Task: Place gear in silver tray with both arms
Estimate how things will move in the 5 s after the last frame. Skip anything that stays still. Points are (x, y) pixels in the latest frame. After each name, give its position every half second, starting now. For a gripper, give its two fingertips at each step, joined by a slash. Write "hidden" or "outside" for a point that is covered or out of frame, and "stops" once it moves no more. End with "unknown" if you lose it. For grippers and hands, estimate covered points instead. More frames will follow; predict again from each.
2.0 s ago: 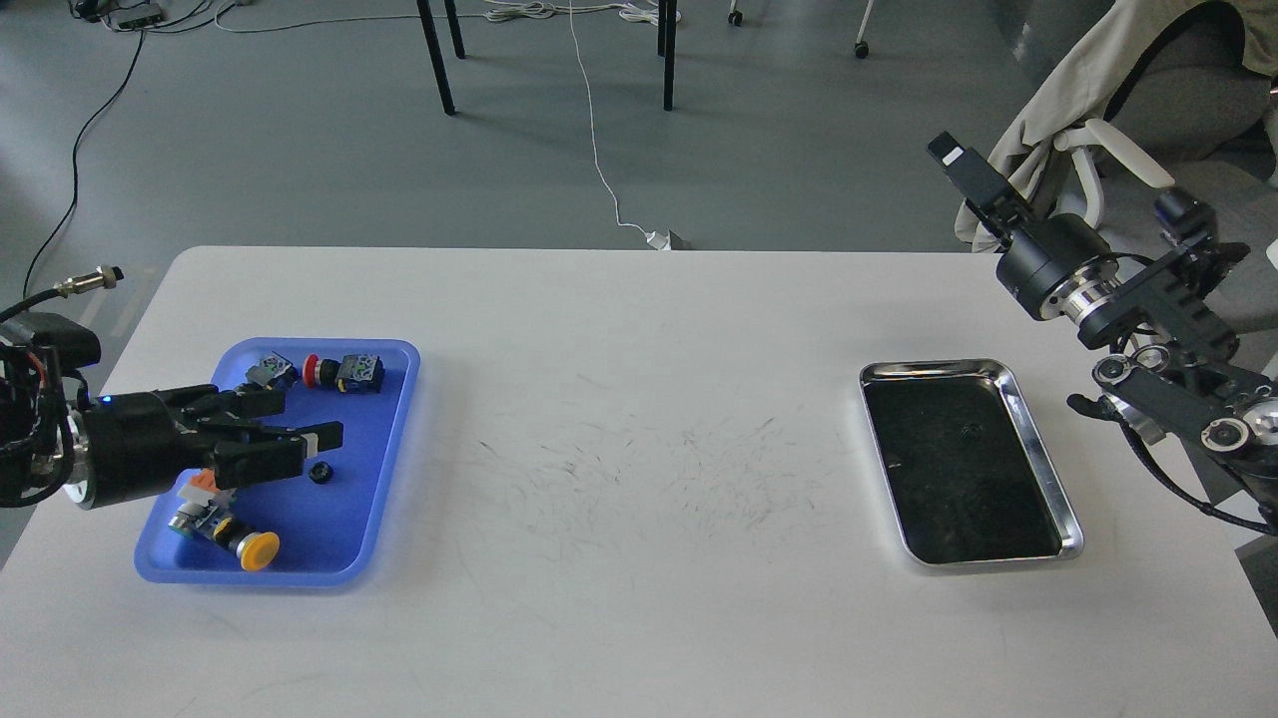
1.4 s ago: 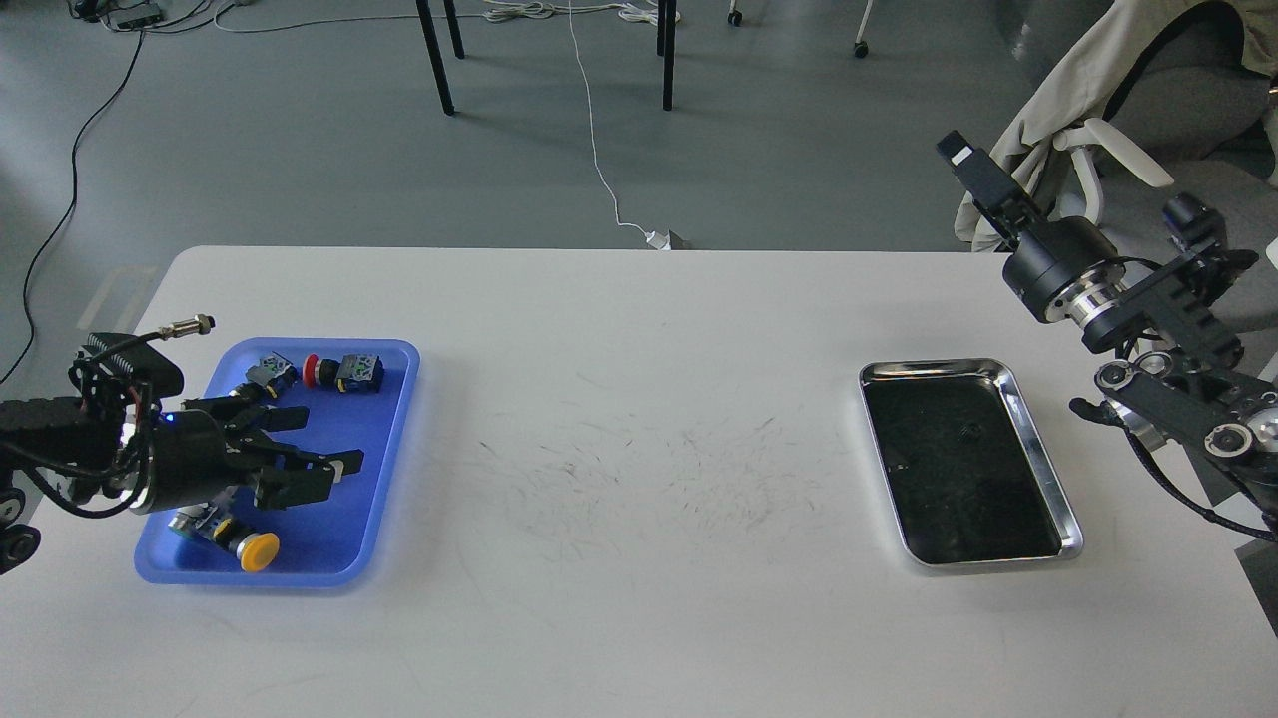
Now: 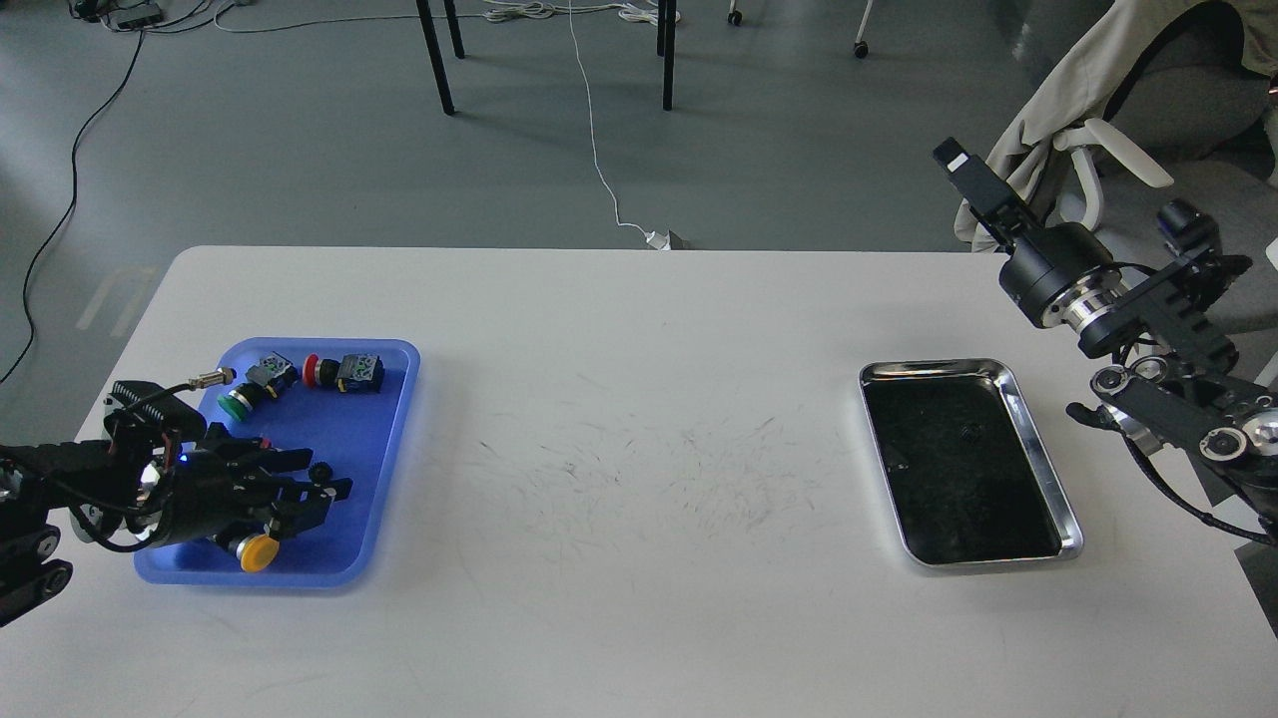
small black gear: (319, 473) (319, 473) (319, 475) (337, 383) (437, 341) (652, 430) (778, 488) (745, 476) (763, 467) (778, 482) (780, 495)
robot's left gripper: (347, 484)/(313, 461) (337, 484)/(313, 468) (321, 483)/(314, 477) (282, 400)/(277, 396) (449, 343)/(444, 338) (652, 429)/(649, 421) (786, 495)/(782, 486) (746, 474)/(741, 466) (764, 470)/(759, 462) (785, 479)/(778, 470) (784, 506)/(768, 486)
robot's right gripper: (938, 147)/(961, 177) (937, 153)/(961, 183) (939, 159)/(963, 188) (937, 167)/(961, 196) (938, 146)/(961, 179) (960, 118)/(978, 157) (966, 118)/(985, 157) (964, 124)/(983, 163) (961, 131)/(981, 169) stops

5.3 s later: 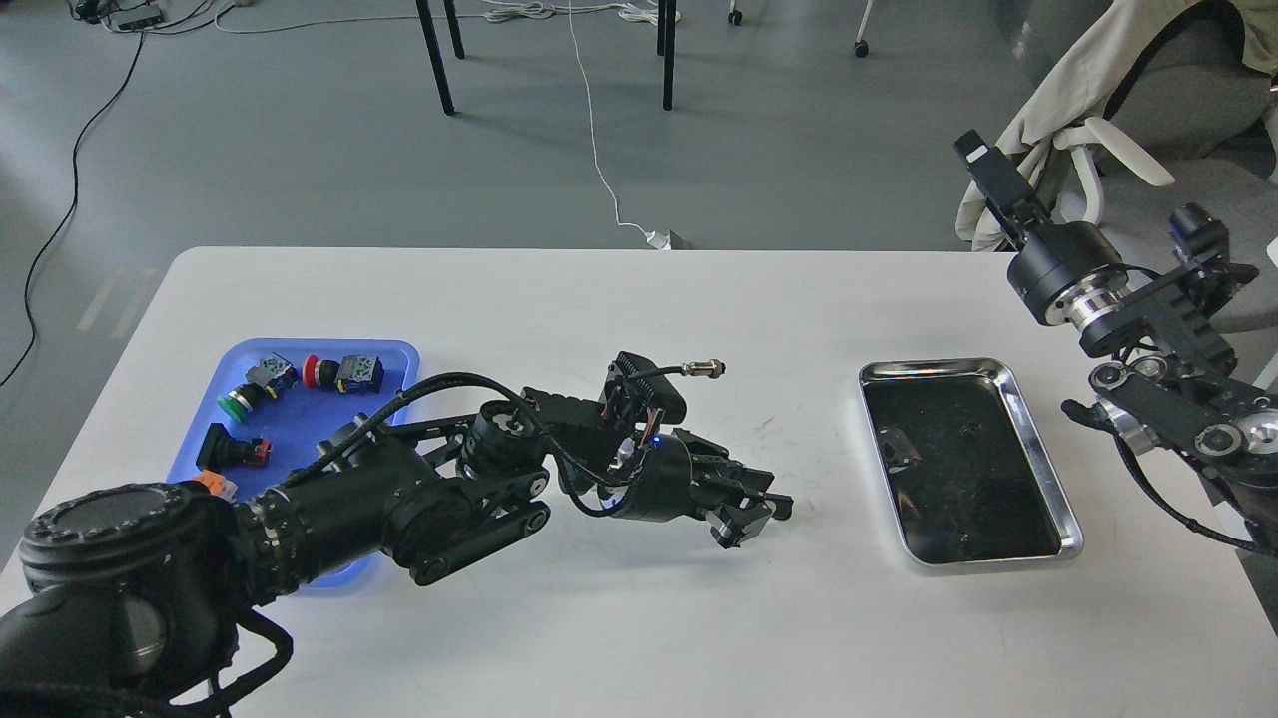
robot's left gripper: (789, 508)/(768, 482) (825, 403)/(780, 376) (663, 176)/(622, 186) (439, 71)/(416, 121) (318, 112)/(333, 182) (242, 91)/(296, 168) (242, 135)/(305, 208) (198, 145)/(275, 210) (187, 161)/(265, 224) stops
robot's right gripper: (959, 140)/(980, 178) (927, 166)/(955, 198) (880, 212)/(916, 234) (817, 296)/(860, 292) (801, 391)/(840, 354) (786, 464)/(808, 409) (807, 489)/(819, 429) (797, 508)/(804, 450) (794, 518)/(802, 468) (777, 520)/(781, 487) (780, 511)/(782, 498)

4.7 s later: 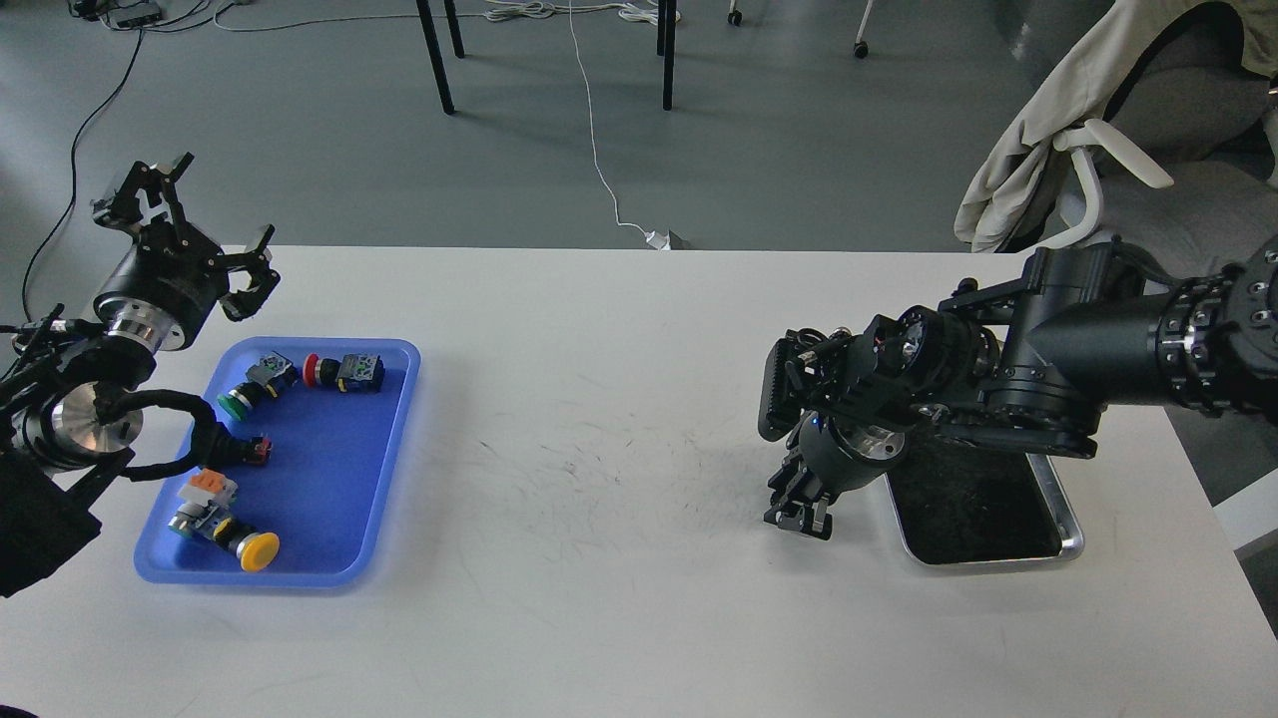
small black gear: (781, 495) (781, 495) (857, 488) (959, 478) (981, 479) (977, 485) stops
robot's left gripper: (182, 165)/(260, 227) (183, 166)/(260, 229) (183, 167)/(260, 230) (188, 170)/(264, 233) (188, 172)/(264, 235) (190, 174)/(265, 237) (187, 177)/(262, 240) (181, 196)/(254, 258) (215, 189)/(281, 258) (251, 187)/(307, 259) (229, 163)/(292, 235)
robot's right gripper: (778, 520)/(781, 493) (783, 504)/(783, 504) (821, 437)/(821, 436) (989, 451)/(989, 451) (977, 479)/(978, 478) (972, 497)/(980, 470) (945, 476)/(966, 426) (849, 270)/(898, 270) (961, 80)/(976, 140) (947, 93)/(941, 164) (940, 100)/(914, 175)

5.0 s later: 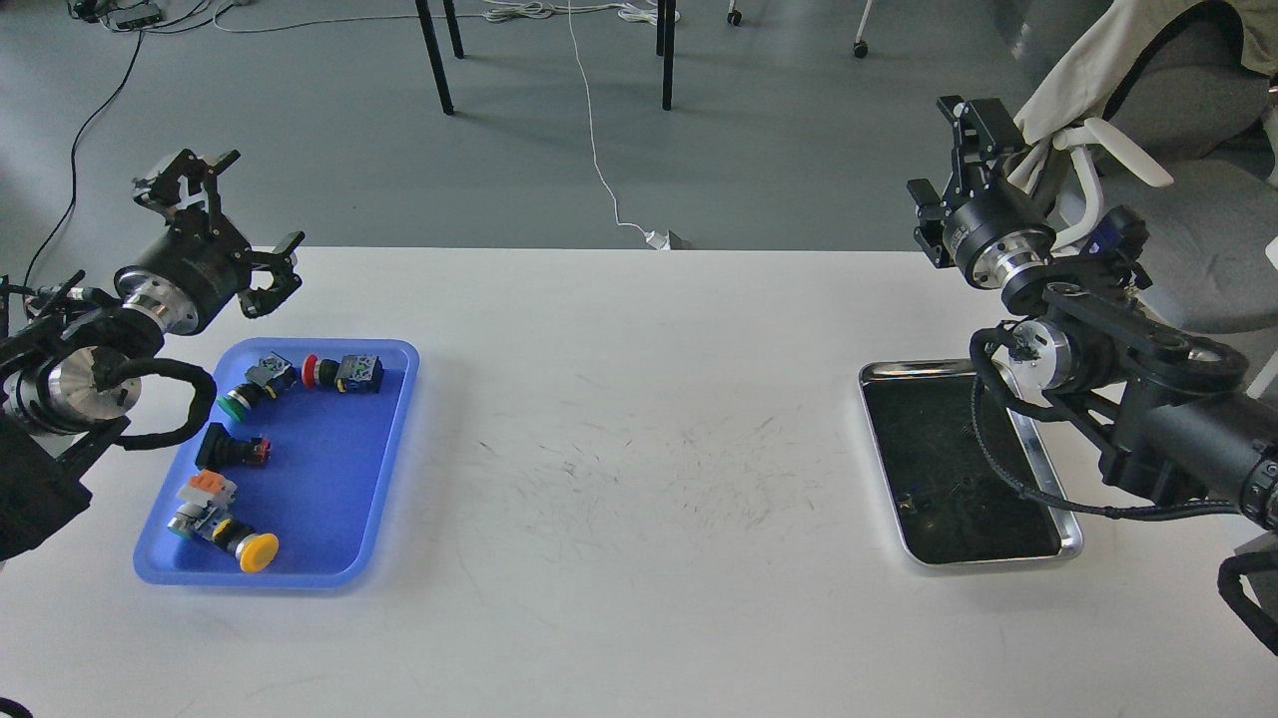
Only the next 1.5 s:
robot's right gripper: (942, 102)/(912, 178) (941, 154)/(889, 226) (928, 144)/(867, 211) (935, 137)/(871, 208)

